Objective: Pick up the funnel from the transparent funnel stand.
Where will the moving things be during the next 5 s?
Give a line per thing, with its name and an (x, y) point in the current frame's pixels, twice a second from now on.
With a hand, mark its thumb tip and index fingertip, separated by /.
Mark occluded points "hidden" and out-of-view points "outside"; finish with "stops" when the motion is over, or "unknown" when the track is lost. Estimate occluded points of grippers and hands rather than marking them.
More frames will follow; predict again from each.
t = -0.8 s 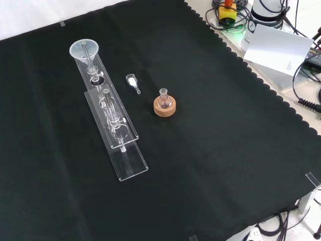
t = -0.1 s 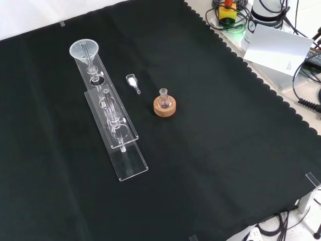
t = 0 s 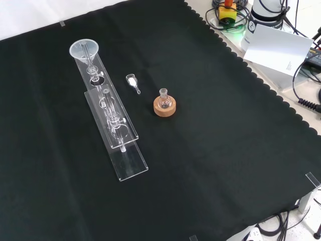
robot hand: outside outside outside outside outside outside (100, 21)/(59, 15) (99, 34)/(54, 32) (105, 45)/(57, 45) (106, 49)/(57, 49) (107, 51)/(57, 50)

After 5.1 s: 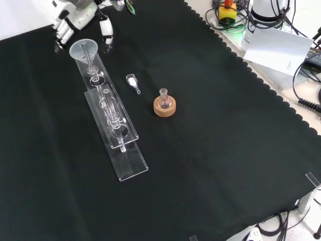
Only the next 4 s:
translucent plastic funnel: (85, 52) (87, 52) (88, 52) (88, 52) (88, 52) (87, 52) (87, 52) (91, 51) (92, 46)
robot hand: (108, 51)/(57, 51) (107, 52)/(56, 52) (109, 54)/(58, 53) (105, 55)/(54, 53) (106, 54)/(55, 54) (107, 54)/(58, 55) (109, 54)/(60, 56) (109, 53)/(70, 54) (108, 49)/(72, 49)

